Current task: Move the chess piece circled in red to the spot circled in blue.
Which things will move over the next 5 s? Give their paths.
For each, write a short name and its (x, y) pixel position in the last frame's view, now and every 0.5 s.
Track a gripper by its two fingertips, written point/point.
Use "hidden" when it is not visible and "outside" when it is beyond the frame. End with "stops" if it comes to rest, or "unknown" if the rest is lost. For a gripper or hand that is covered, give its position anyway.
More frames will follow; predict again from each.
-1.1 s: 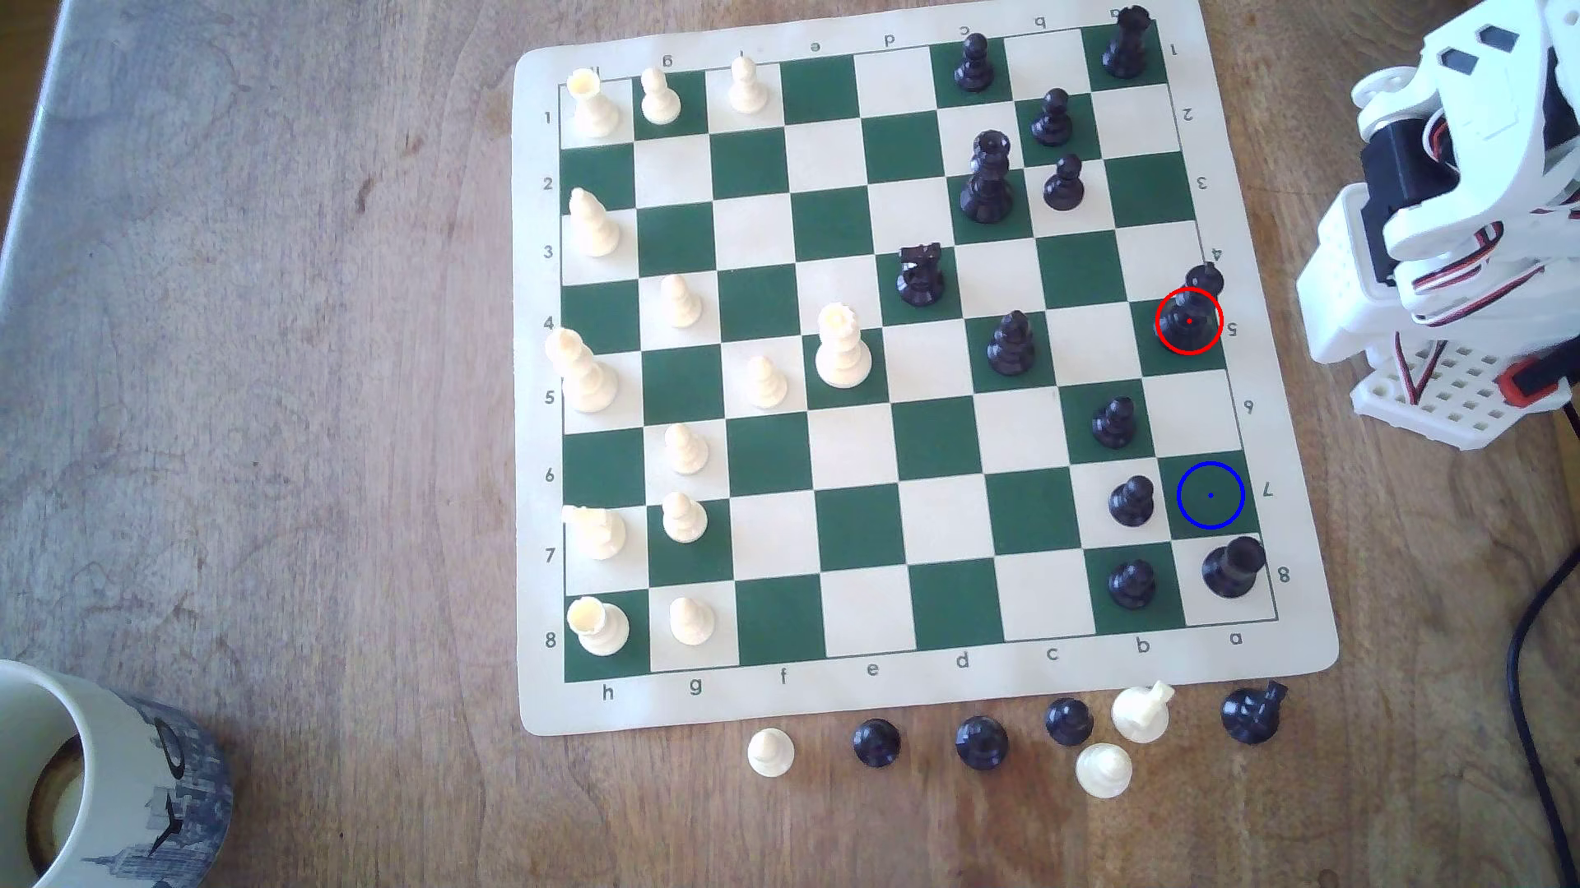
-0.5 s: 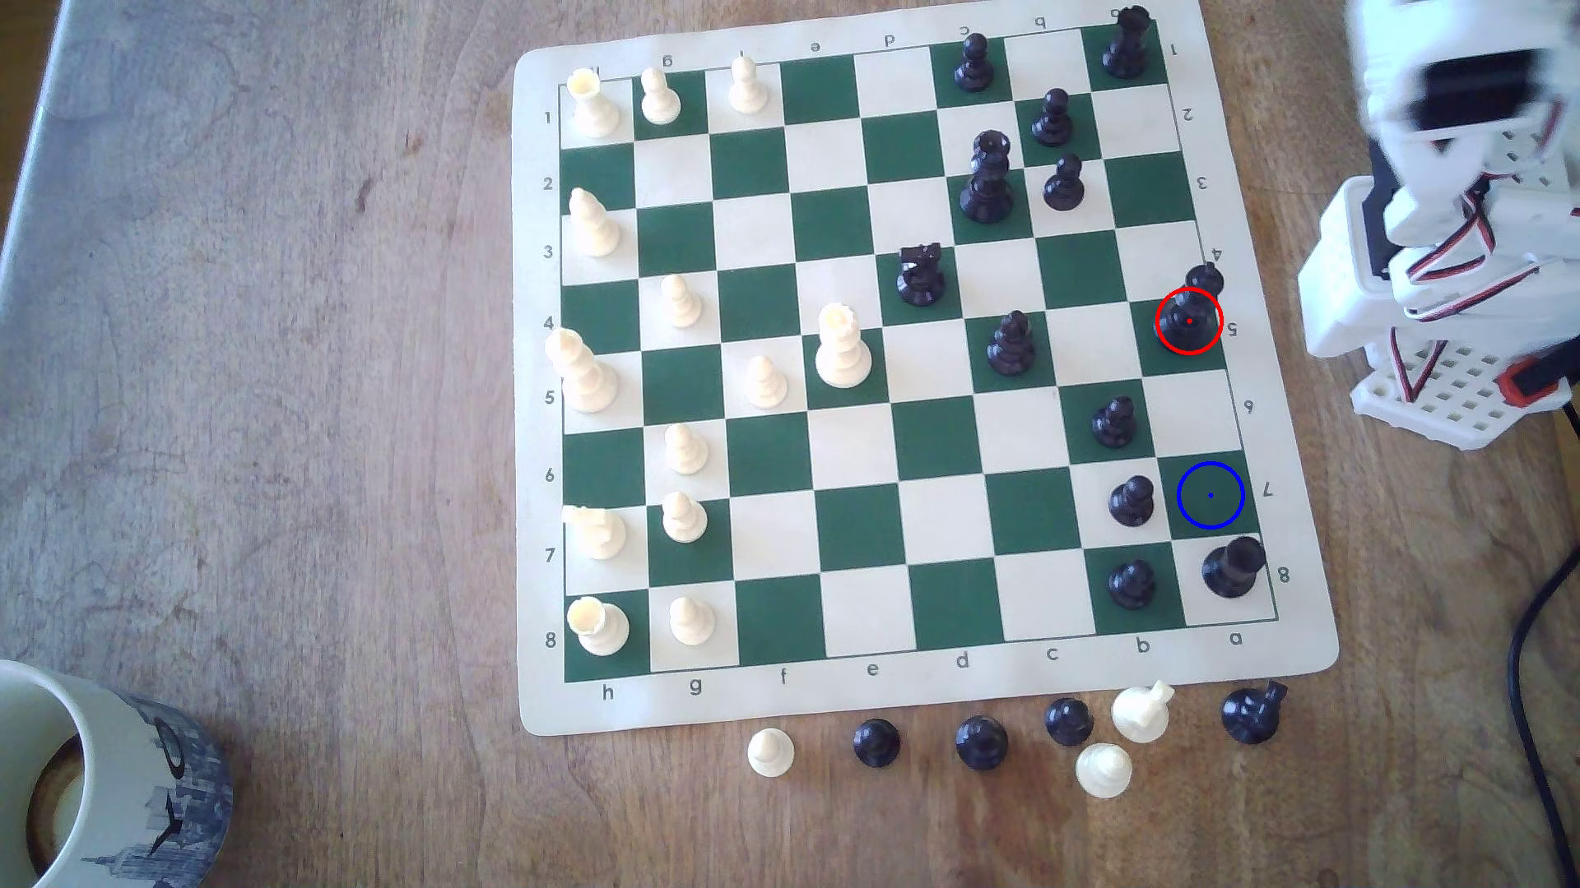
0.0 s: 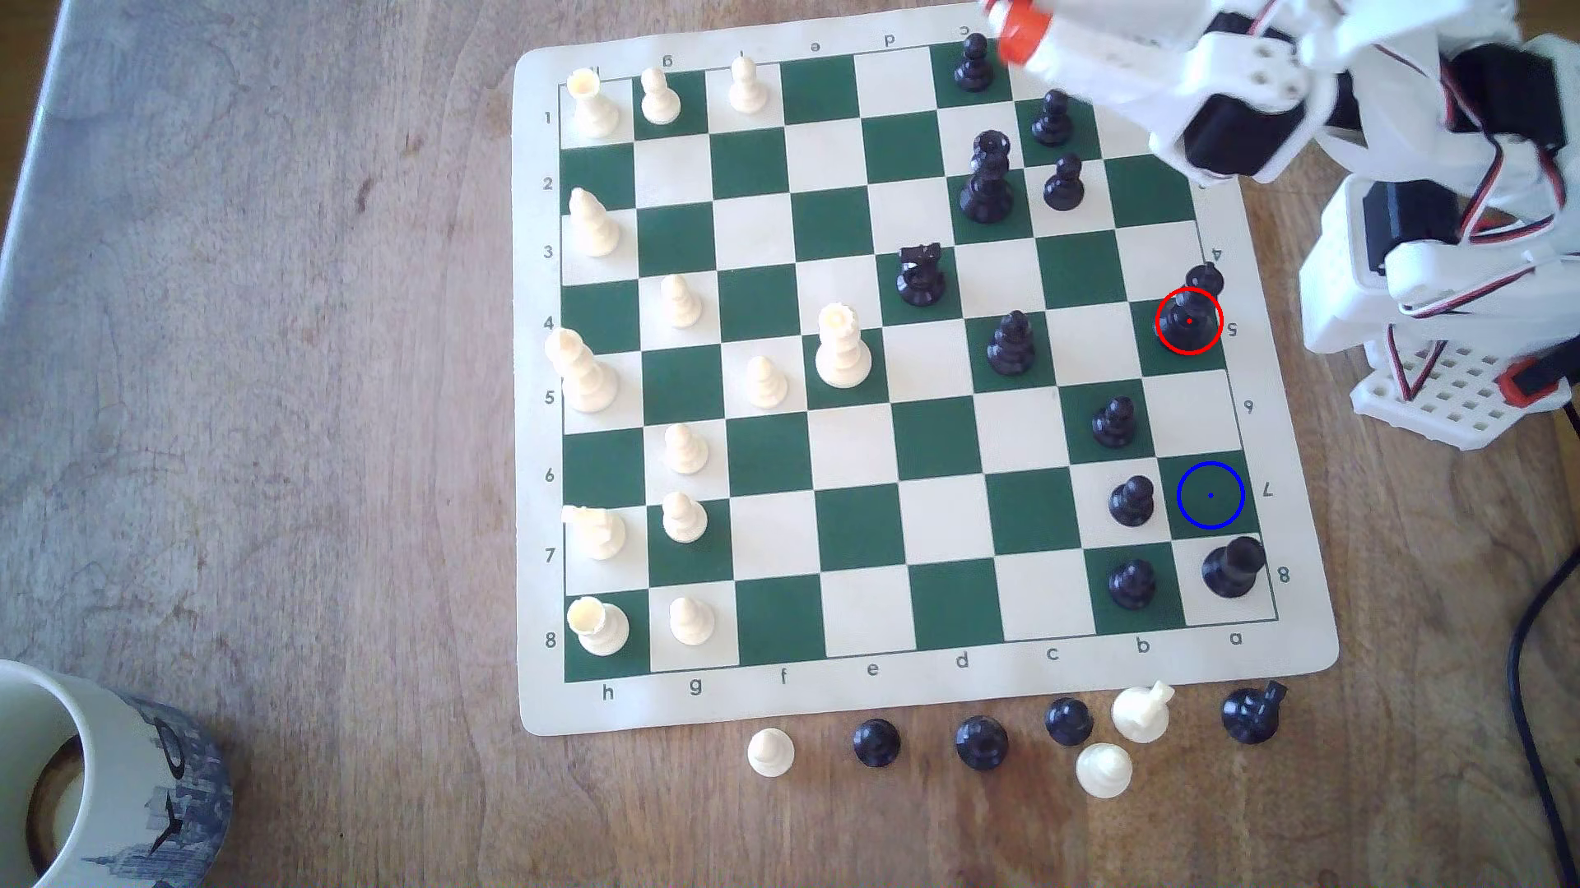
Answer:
black chess king: (1192, 311) (1192, 311) (1192, 311) (1192, 311) (1192, 311) (1192, 311) (1192, 311) (1188, 351) (1181, 417) (1190, 444) (1211, 444)
gripper: (982, 54)/(982, 54) (1071, 135)/(1075, 116) (1194, 203)/(1205, 157) (1212, 261)/(1215, 221) (1199, 297)/(1198, 258) (1197, 307)/(1196, 273) (1193, 315)/(1191, 290) (1212, 313)/(1211, 297) (1198, 368)/(1191, 351) (1215, 494)/(1203, 479) (1230, 463)/(1219, 448)

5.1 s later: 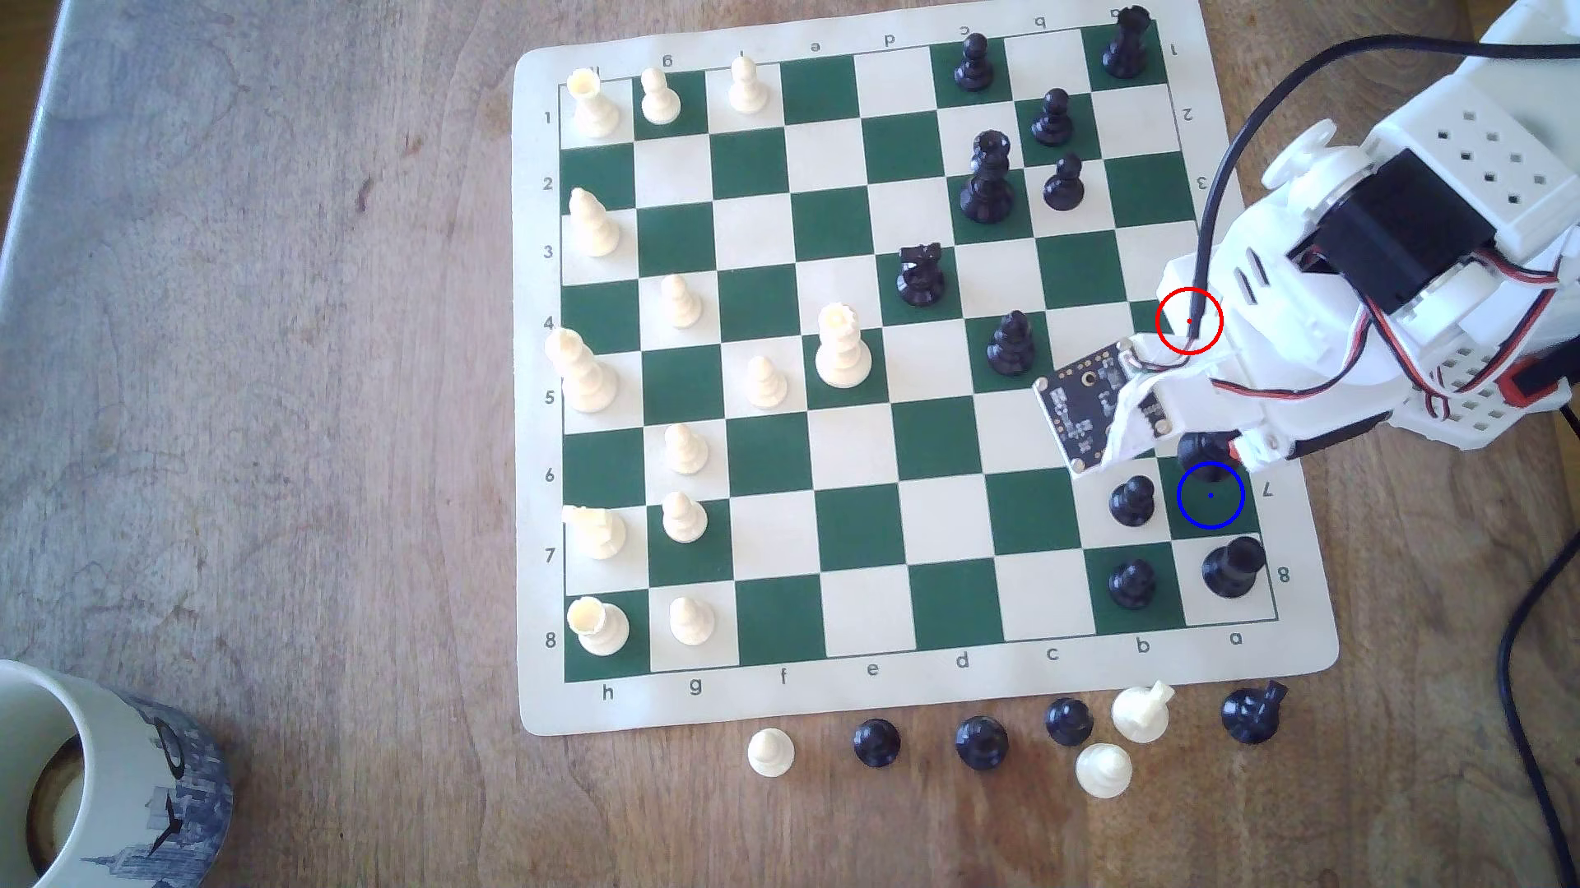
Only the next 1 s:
black chess king: (1215, 444) (1220, 476) (1215, 483)
gripper: (1240, 455)/(1228, 439) (1243, 477)/(1232, 462) (1237, 499)/(1226, 485)

